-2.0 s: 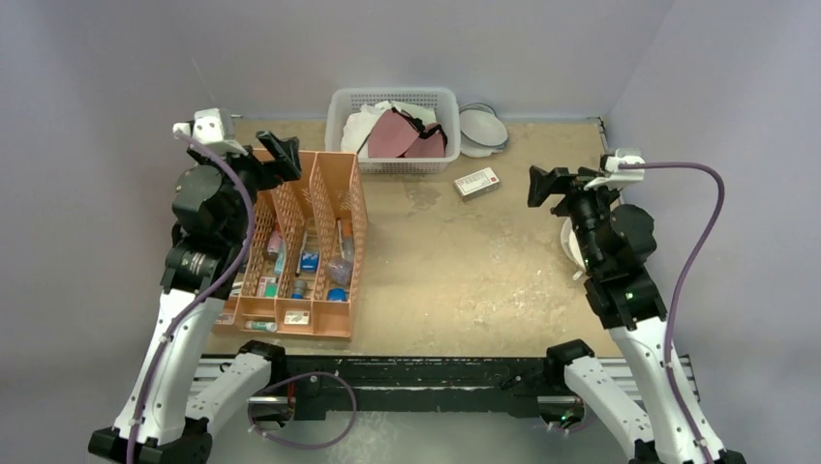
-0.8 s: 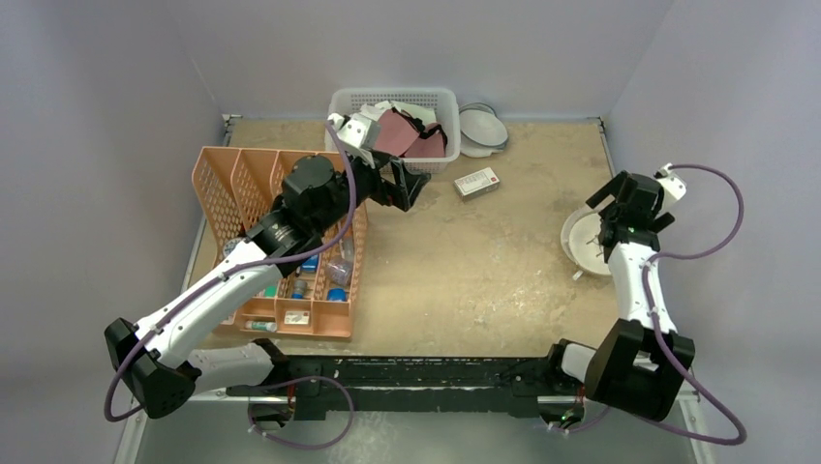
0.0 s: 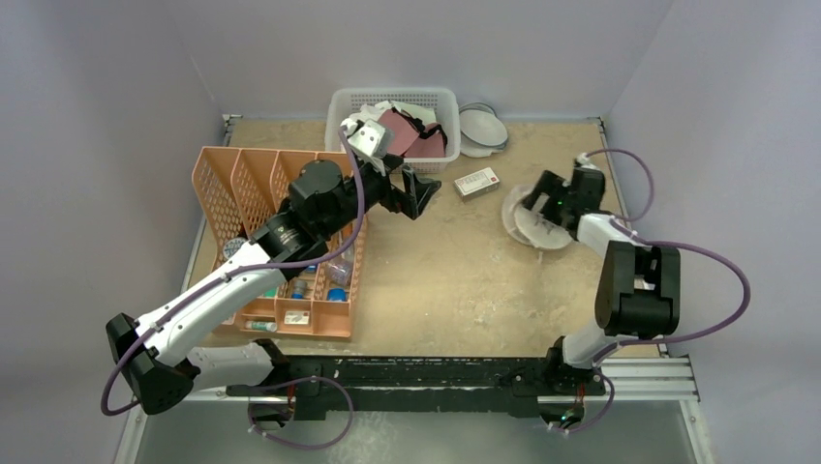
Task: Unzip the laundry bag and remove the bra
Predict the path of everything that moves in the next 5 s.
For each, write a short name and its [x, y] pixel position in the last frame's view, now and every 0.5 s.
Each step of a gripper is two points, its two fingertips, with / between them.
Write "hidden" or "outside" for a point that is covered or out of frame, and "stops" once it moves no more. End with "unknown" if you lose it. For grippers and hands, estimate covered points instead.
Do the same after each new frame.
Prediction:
white mesh laundry bag: [538, 217] [451, 255] [449, 255] [449, 255] [449, 255] [442, 243] [450, 236] [450, 247] stops
robot's left gripper: [405, 159]/[440, 182] [425, 174]/[457, 202] [446, 206]/[473, 241] [462, 264]/[472, 300] [457, 265]/[466, 297] [452, 257]/[454, 261] [443, 225]/[444, 226] [441, 219]/[442, 220] [445, 221]/[447, 222] stops
robot's right gripper: [523, 203]/[552, 217] [438, 243]/[466, 241] [513, 175]/[553, 181] [542, 190]/[583, 200] [542, 193]/[583, 203] [541, 195]/[582, 204] [490, 207]/[515, 203] [457, 230]/[467, 220] [449, 226]/[455, 221] [448, 220]/[454, 217] [452, 217]/[455, 215]

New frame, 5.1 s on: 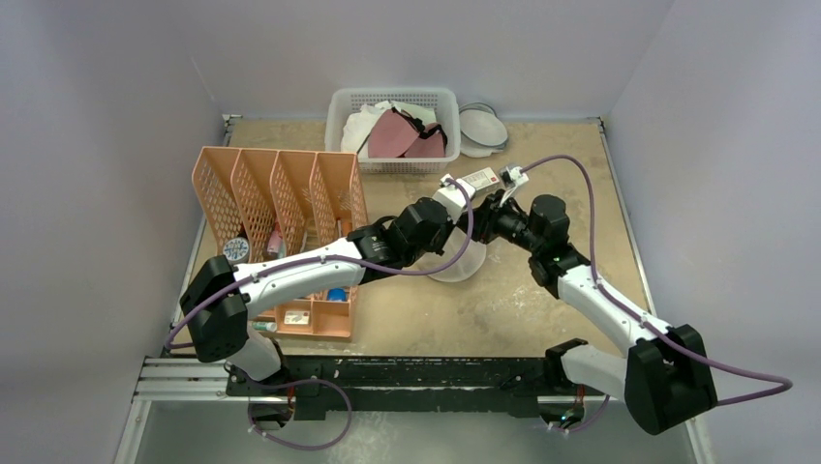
white mesh laundry bag: [453, 247] [457, 249] [467, 247] [463, 247] [457, 248] [463, 246] [468, 243] [465, 240] [479, 242] [454, 248] [454, 247]
robot's left gripper: [447, 225]/[448, 226] [445, 223]/[447, 224] [446, 219]/[455, 226] [453, 219]/[466, 230] [447, 213]/[450, 215] [449, 216]/[458, 222] [452, 220]/[453, 221] [448, 217]/[449, 218] [450, 218]/[460, 229] [442, 210]/[454, 220] [446, 219]/[449, 221]
robot's right gripper: [452, 218]/[455, 216] [471, 212]/[471, 212] [488, 207]/[488, 207] [466, 217]/[466, 217] [460, 218]/[460, 218] [460, 218]/[460, 218] [466, 217]/[466, 217] [502, 211]/[502, 211] [476, 209]/[476, 209] [459, 217]/[459, 217] [461, 215]/[461, 215]

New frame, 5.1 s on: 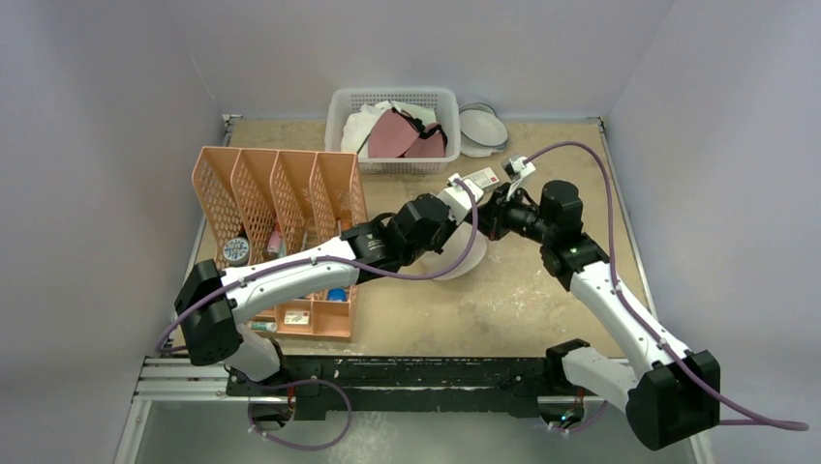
robot's left gripper: [446, 219]/[447, 220] [447, 217]/[448, 218] [440, 206]/[452, 217] [438, 215]/[445, 220] [439, 222]/[440, 223] [432, 211]/[433, 213] [426, 211]/[436, 219] [431, 215]/[432, 216] [432, 224]/[432, 225] [436, 226]/[437, 228] [433, 209]/[434, 209]
robot's right gripper: [464, 214]/[464, 214] [494, 210]/[494, 210] [476, 208]/[476, 208] [461, 214]/[461, 214] [467, 212]/[467, 212] [471, 207]/[471, 207] [462, 216]/[462, 216] [463, 217]/[463, 217] [462, 212]/[463, 212] [457, 214]/[460, 210] [473, 212]/[502, 206]

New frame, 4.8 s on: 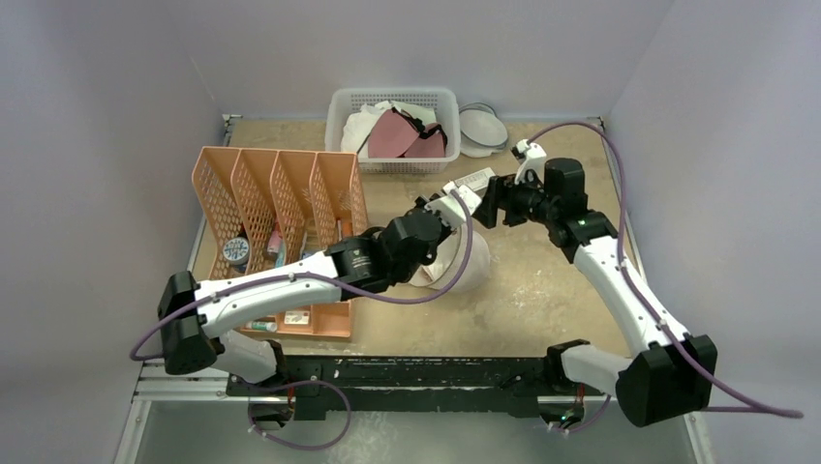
white bra: [443, 259] [448, 253] [452, 247] [458, 244] [462, 246] [468, 251] [470, 254] [470, 255] [468, 251] [471, 235] [458, 195]
robot's left gripper: [435, 208]/[437, 209] [431, 207]/[432, 208] [420, 196]/[422, 197] [393, 182]/[411, 190] [381, 166]/[409, 173] [454, 218]/[465, 224] [471, 259]/[480, 266] [475, 266]/[486, 274] [482, 252]/[483, 252] [478, 233]/[479, 233] [459, 166]/[460, 167]
robot's right gripper: [471, 211]/[496, 204] [459, 241]/[487, 239] [481, 253]/[493, 255] [496, 239]/[497, 239] stops

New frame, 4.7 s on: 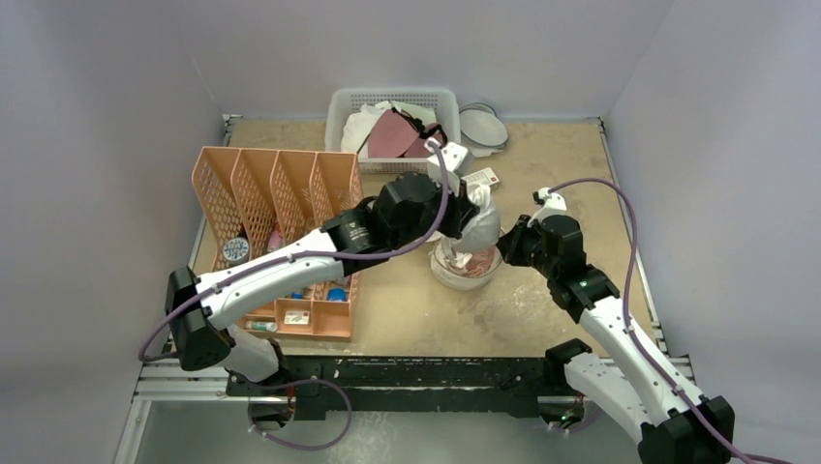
white bra: [472, 227] [445, 166] [435, 115] [414, 84] [389, 52] [381, 58] [382, 90] [383, 107] [384, 117] [380, 120] [376, 120]
robot's left gripper: [476, 207]/[477, 208] [448, 142]/[450, 143] [437, 89]/[439, 89] [414, 39]/[416, 39] [393, 13]/[394, 13] [374, 15]/[375, 14] [386, 68]/[387, 67] [378, 94]/[379, 94] [374, 119]/[384, 116] [371, 109]/[401, 105] [388, 54]/[423, 52]

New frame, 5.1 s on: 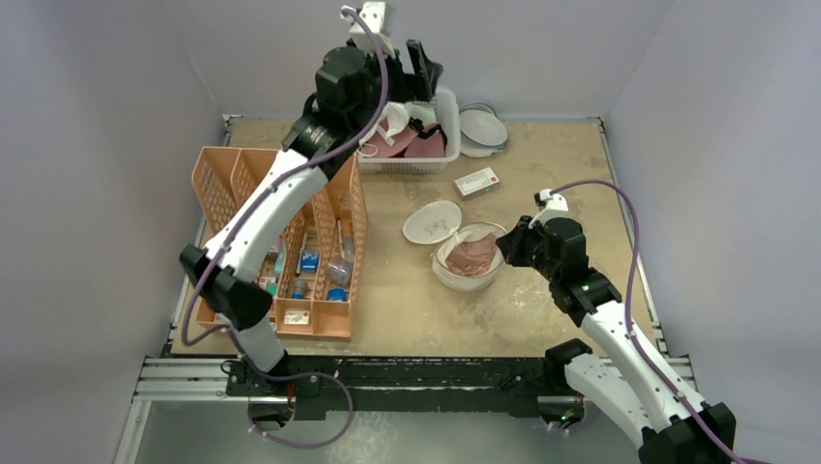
robot's left gripper: [401, 63]/[439, 66] [387, 148]/[421, 158] [429, 195]/[459, 214] [468, 255]/[487, 269] [461, 293]/[469, 297] [455, 282]/[471, 290] [470, 276]/[480, 282] [471, 282]/[480, 287] [468, 284]/[472, 286] [474, 263]/[475, 263] [479, 237]/[480, 238]
robot's right gripper: [498, 239]/[499, 239] [491, 242]/[503, 243] [492, 259]/[499, 261] [483, 267]/[488, 268] [488, 274]/[490, 274] stops

